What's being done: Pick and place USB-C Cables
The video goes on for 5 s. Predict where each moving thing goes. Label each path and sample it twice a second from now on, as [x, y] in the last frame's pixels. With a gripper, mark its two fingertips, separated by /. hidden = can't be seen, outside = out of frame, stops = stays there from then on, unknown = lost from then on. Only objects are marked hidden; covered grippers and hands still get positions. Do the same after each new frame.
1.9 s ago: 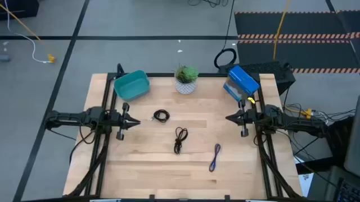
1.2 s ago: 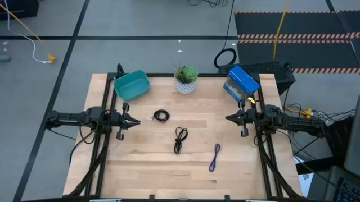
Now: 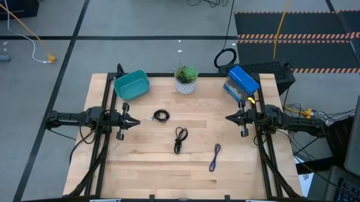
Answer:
robot's left gripper: [140, 123]/[140, 124] [140, 123]/[140, 124] [140, 123]/[140, 124] [140, 122]/[140, 124] [139, 120]/[139, 122] [135, 116]/[135, 116] [131, 107]/[131, 107] [131, 105]/[131, 105] [130, 111]/[130, 111] [133, 112]/[133, 112] [146, 110]/[146, 111]

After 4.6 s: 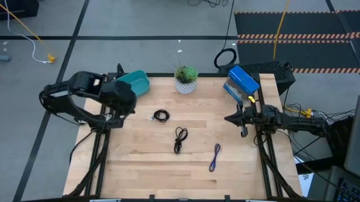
robot's left gripper: [135, 112]/[135, 112] [148, 110]/[148, 110] [156, 111]/[156, 111] [155, 112]/[155, 112] [158, 114]/[158, 114] [164, 116]/[164, 117] [163, 120]/[163, 122] [163, 118]/[163, 124] [162, 119]/[162, 123] [162, 120]/[163, 121] [164, 120]/[164, 121]
robot's right gripper: [225, 119]/[225, 119] [224, 119]/[224, 119] [224, 118]/[224, 118] [225, 107]/[225, 107] [216, 107]/[216, 107] [212, 110]/[212, 110] stops

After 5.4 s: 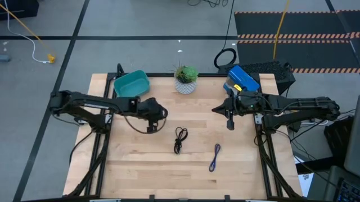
black coiled cable: [160, 113] [150, 108] [143, 105] [141, 104] [138, 102] [136, 102] [130, 85] [128, 75] [121, 62] [127, 68] [132, 77]
robot's left gripper: [162, 117]/[162, 118] [151, 113]/[151, 115] [143, 110]/[143, 111] [137, 109]/[137, 110] [136, 109]/[137, 110] [136, 102]/[137, 104] [134, 90]/[134, 92] [126, 78]/[127, 79] [116, 69]/[117, 70] [123, 78]/[124, 79] [127, 87]/[128, 88]

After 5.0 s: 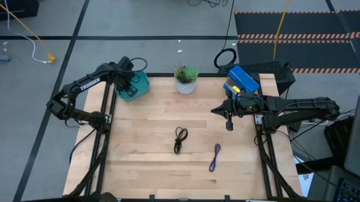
black coiled cable: [132, 77] [133, 81] [133, 84] [131, 87] [129, 90] stops
robot's left gripper: [127, 87]/[128, 88] [130, 88]/[131, 89] [131, 90]/[132, 91] [130, 89]/[133, 91] [132, 90]/[135, 92] [135, 102]/[137, 104] [147, 112]/[147, 115] [152, 114]/[153, 118] [155, 116]/[156, 120] stops
robot's right gripper: [211, 111]/[211, 111] [211, 111]/[211, 111] [211, 111]/[211, 111] [211, 111]/[211, 111] [210, 111]/[210, 111] [210, 110]/[210, 110] [208, 109]/[208, 109] [198, 114]/[198, 114] [192, 122]/[192, 122] [191, 121]/[191, 121] [206, 134]/[206, 134]

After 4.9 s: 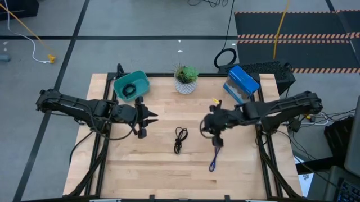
purple cable: [215, 158] [215, 158] [215, 158] [215, 158] [215, 158] [215, 157] [213, 156] [212, 152] [211, 145] [209, 139] [200, 133]
robot's left gripper: [158, 115]/[158, 119] [158, 118]/[158, 121] [161, 123]/[162, 127] [162, 127]/[162, 130] [162, 127]/[162, 131] [162, 127]/[162, 131] [162, 127]/[162, 131] [162, 127]/[162, 131] [163, 127]/[163, 131] stops
robot's right gripper: [202, 131]/[202, 131] [221, 144]/[221, 144] [222, 151]/[222, 151] [213, 153]/[212, 150] [218, 155]/[214, 150] [217, 153]/[214, 150] [215, 152]/[214, 152] [210, 153]/[210, 153] [212, 147]/[212, 147] [211, 139]/[211, 139] [200, 129]/[200, 128]

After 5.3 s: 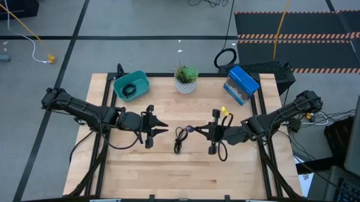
purple cable: [194, 129] [192, 126] [192, 125] [191, 125] [190, 125] [187, 124] [188, 124] [188, 124] [188, 124] [184, 123] [170, 118]
robot's left gripper: [169, 126]/[169, 130] [172, 125]/[172, 129] [183, 124]/[183, 133] [189, 119]/[190, 130] [191, 119]/[191, 131] [191, 119]/[191, 131] [191, 121]/[191, 127] [191, 124]/[191, 126] [191, 125]/[191, 127] [189, 126]/[189, 128] [174, 120]/[174, 121]
robot's right gripper: [195, 129]/[195, 128] [191, 124]/[191, 124] [190, 125]/[190, 125] [190, 125]/[190, 125] [188, 124]/[188, 124] [186, 126]/[186, 125] [186, 126]/[186, 125] [186, 125]/[186, 125] [186, 126]/[186, 124] [191, 128]/[191, 121] [202, 131]/[202, 125]

